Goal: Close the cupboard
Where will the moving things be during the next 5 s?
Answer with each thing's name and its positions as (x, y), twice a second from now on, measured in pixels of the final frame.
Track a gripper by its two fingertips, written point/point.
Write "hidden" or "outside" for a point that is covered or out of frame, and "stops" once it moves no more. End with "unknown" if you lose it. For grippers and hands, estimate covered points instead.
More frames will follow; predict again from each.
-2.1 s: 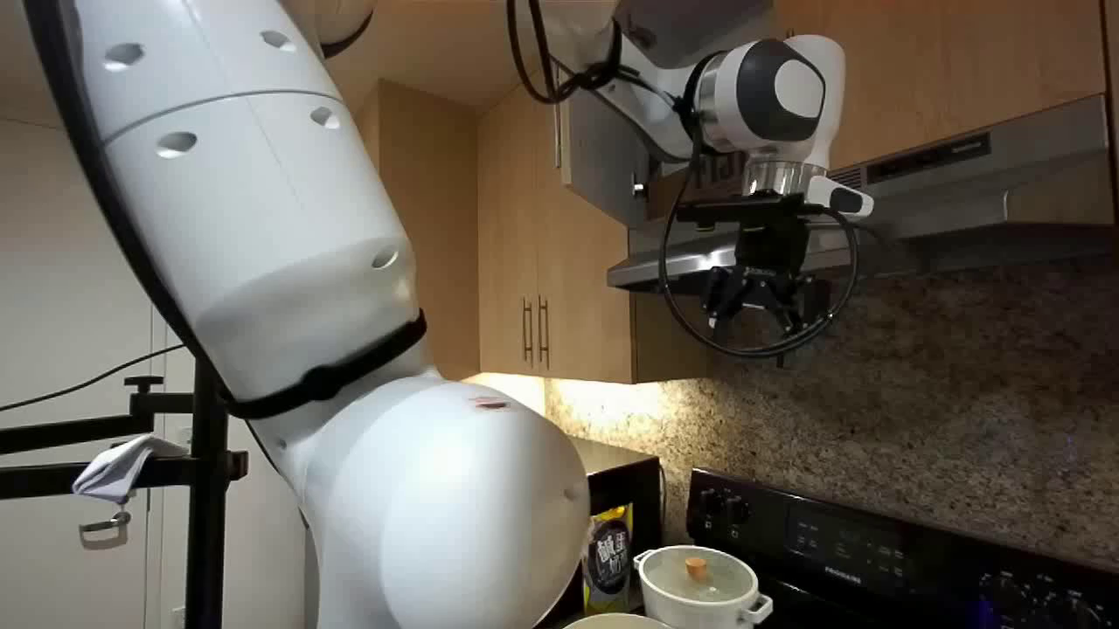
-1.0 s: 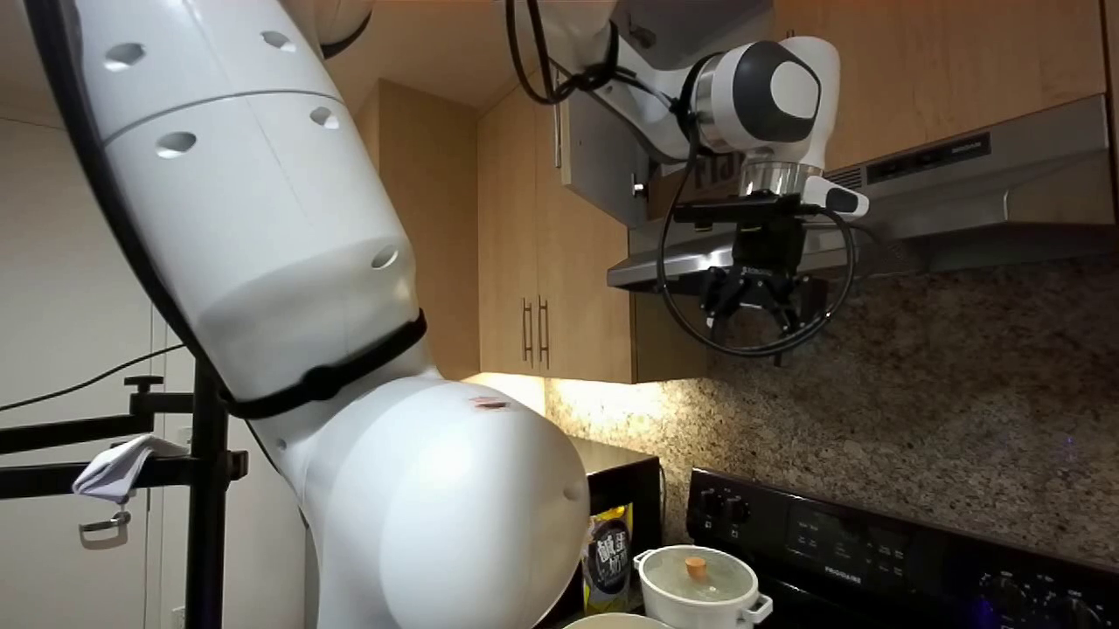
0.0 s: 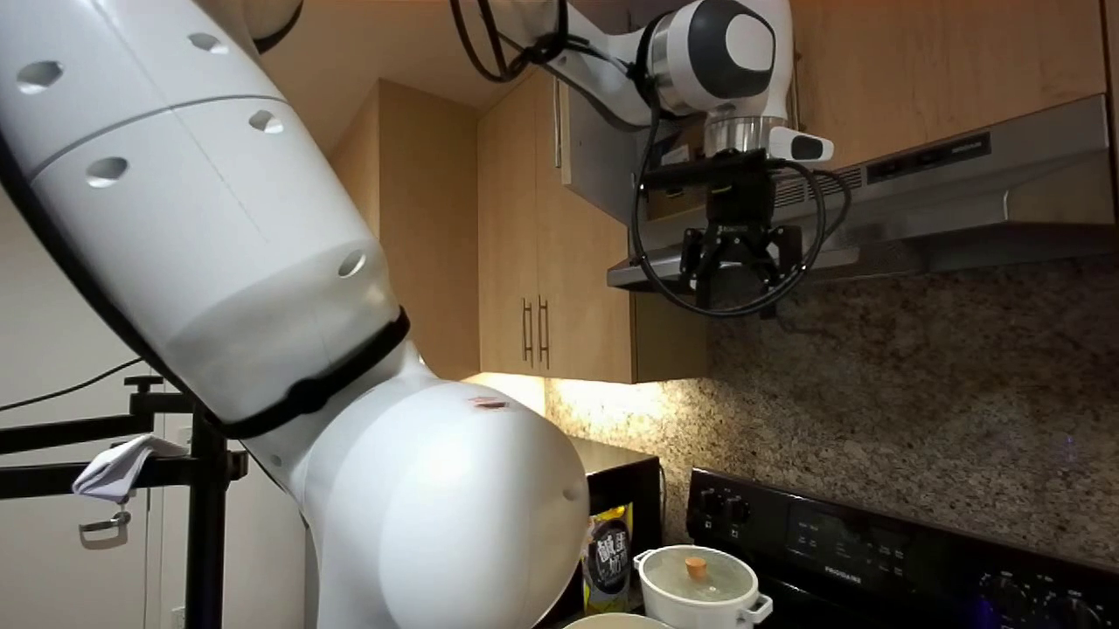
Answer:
gripper: (767, 320)/(707, 312) (770, 289)/(705, 289) (788, 235)/(712, 254) (794, 165)/(716, 199) (778, 111)/(707, 151) (744, 88)/(681, 132) (718, 69)/(665, 114) (690, 56)/(648, 103) (649, 53)/(614, 100) (604, 35)/(579, 88) (585, 35)/(565, 89)

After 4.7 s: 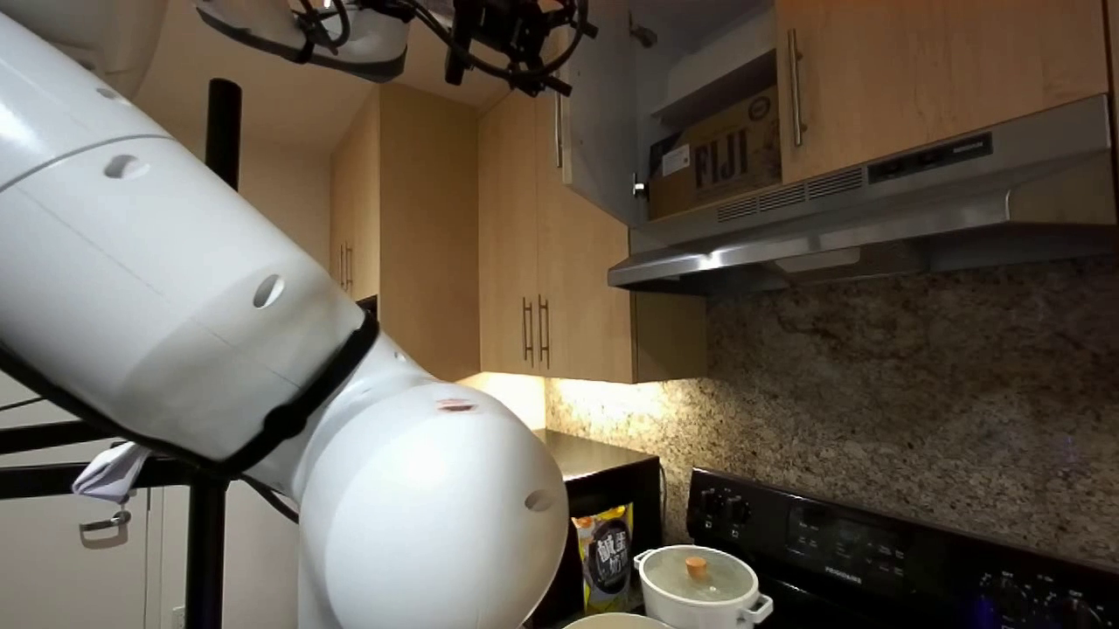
wooden cupboard door with metal handle: (598, 82) (598, 82) (598, 82) (599, 82) (604, 80) (622, 77) (640, 75) (654, 73) (664, 73) (674, 74) (683, 76)
gripper: (596, 35)/(572, 89) (574, 37)/(554, 90) (573, 46)/(553, 97) (585, 63)/(563, 112) (603, 54)/(579, 103) (636, 32)/(609, 82) (680, 28)/(641, 74) (723, 51)/(678, 91) (739, 95)/(691, 125) (764, 124)/(714, 151) (777, 150)/(728, 173)

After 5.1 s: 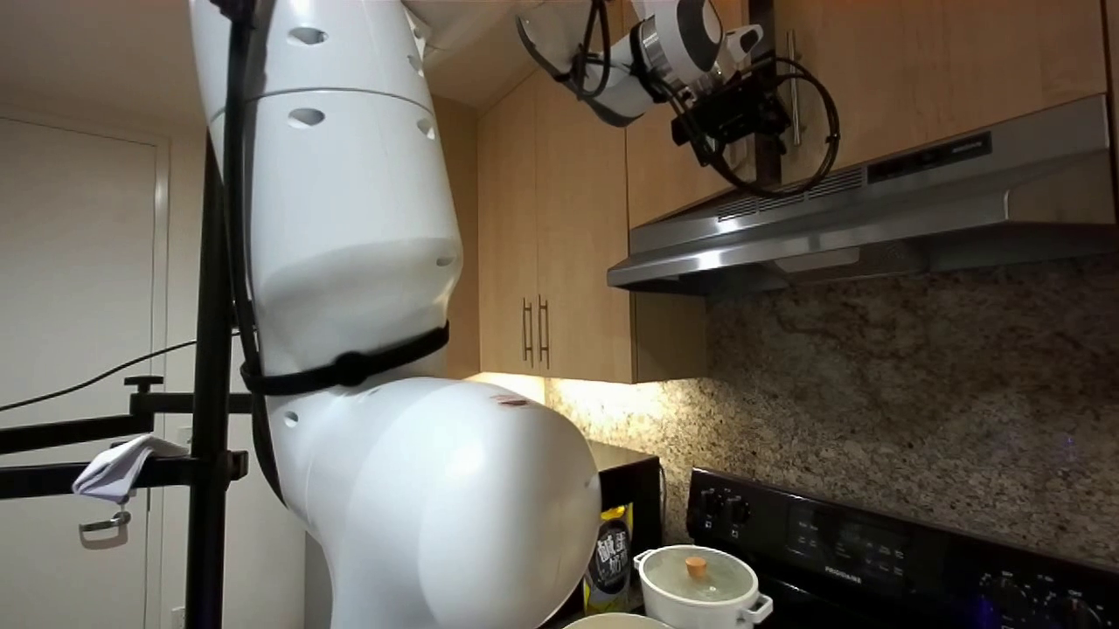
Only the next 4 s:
gripper: (782, 152)/(733, 174) (786, 153)/(737, 173) (784, 165)/(737, 181) (777, 157)/(731, 173) (771, 155)/(724, 173) (761, 259)/(712, 256) (759, 391)/(705, 376) (780, 448)/(717, 435) (787, 455)/(721, 443)

